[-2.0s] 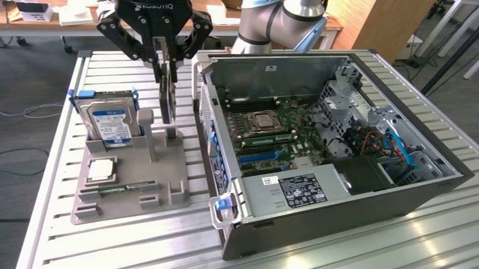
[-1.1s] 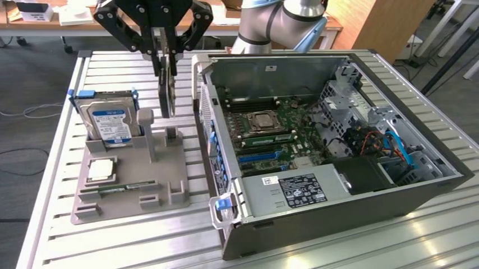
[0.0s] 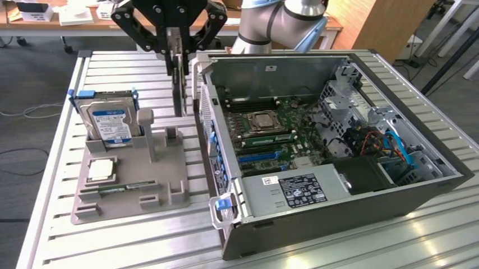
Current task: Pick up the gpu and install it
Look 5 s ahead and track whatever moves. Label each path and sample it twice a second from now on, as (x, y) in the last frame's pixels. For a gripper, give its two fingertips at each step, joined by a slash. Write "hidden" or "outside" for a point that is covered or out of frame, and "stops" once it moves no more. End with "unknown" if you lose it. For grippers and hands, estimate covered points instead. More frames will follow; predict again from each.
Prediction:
graphics card: (179, 80) (191, 79) (204, 79) (217, 79) (229, 78) (242, 77) (254, 77) (266, 76) (277, 75) (288, 75) (298, 74)
black two-finger gripper: (171, 75)/(186, 75) (183, 75)/(198, 74) (196, 75)/(211, 74) (209, 74)/(224, 73) (221, 74)/(236, 73) (234, 73)/(248, 72) (247, 72)/(260, 72) (259, 72)/(272, 72) (270, 72)/(283, 72) (281, 72)/(294, 71) (291, 71)/(304, 70)

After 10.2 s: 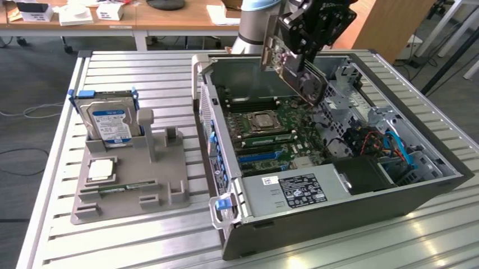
graphics card: (296, 70) (294, 70) (292, 70) (291, 70) (289, 70) (288, 71) (287, 71) (286, 72) stops

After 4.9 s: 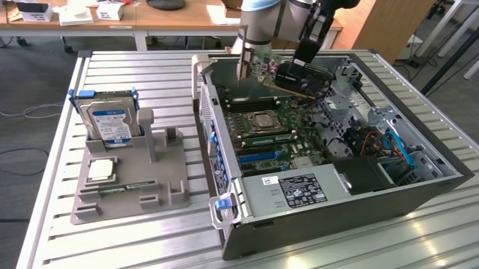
black two-finger gripper: (296, 75)/(299, 68) (297, 76)/(299, 68) (298, 76)/(299, 68) (299, 76)/(299, 68) (301, 76)/(300, 68) (302, 77)/(300, 69) (304, 77)/(301, 69) (305, 77)/(302, 69) stops

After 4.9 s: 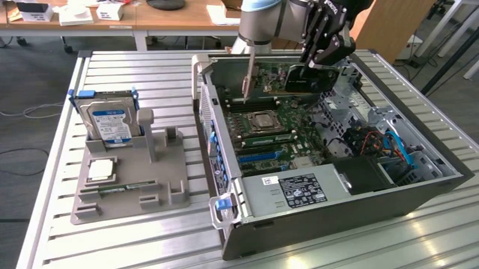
graphics card: (290, 79) (290, 81) (290, 82) (289, 83) (289, 85) (288, 87) (288, 89) (287, 93) (286, 95) (285, 98) (284, 101)
black two-finger gripper: (309, 78)/(305, 70) (309, 79)/(305, 72) (308, 80)/(304, 73) (307, 82)/(304, 74) (307, 83)/(303, 76) (306, 86)/(302, 78) (305, 88)/(301, 81) (303, 91)/(300, 84) (302, 94)/(298, 86) (301, 97)/(297, 89) (300, 100)/(296, 92)

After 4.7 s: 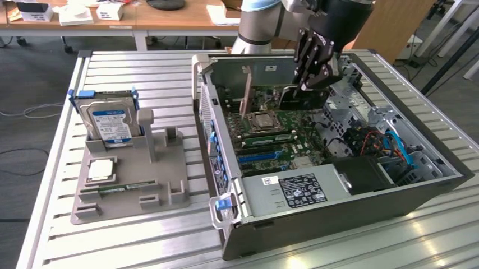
graphics card: (284, 99) (283, 102) (282, 105) (281, 108) (281, 110) stops
black two-finger gripper: (301, 98)/(297, 90) (300, 101)/(296, 93) (298, 104)/(295, 96) (297, 107)/(293, 99) (297, 108)/(293, 101) stops

